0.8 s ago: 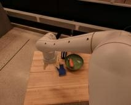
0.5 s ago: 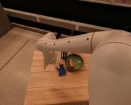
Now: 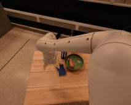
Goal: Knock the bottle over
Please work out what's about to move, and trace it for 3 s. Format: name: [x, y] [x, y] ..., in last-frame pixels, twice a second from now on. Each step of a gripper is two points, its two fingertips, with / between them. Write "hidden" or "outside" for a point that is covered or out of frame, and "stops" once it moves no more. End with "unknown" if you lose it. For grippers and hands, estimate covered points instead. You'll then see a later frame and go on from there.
robot's right gripper: [45, 69]/[58, 68] [45, 69]/[58, 68] [45, 69]/[58, 68] [45, 69]/[58, 66] [44, 62]/[55, 57] [44, 65]/[55, 60] [44, 64]/[54, 59]

